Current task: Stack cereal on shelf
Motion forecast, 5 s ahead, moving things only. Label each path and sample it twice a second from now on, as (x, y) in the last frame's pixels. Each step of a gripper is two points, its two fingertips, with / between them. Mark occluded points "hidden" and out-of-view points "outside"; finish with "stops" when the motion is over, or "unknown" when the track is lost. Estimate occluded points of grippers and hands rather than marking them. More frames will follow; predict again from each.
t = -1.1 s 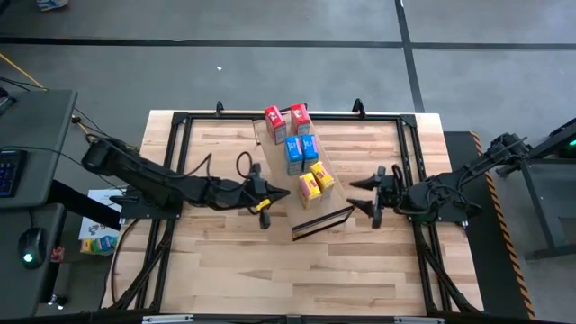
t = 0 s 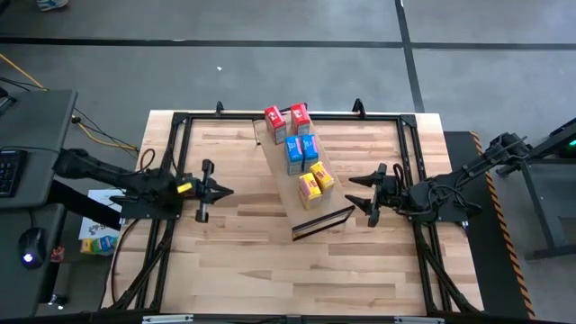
robot's right gripper: (345, 196)/(348, 180) (345, 194)/(349, 179) (351, 183)/(351, 182) (358, 172)/(358, 172) (363, 180)/(363, 180) (361, 175)/(361, 175) (361, 177)/(361, 177) stops

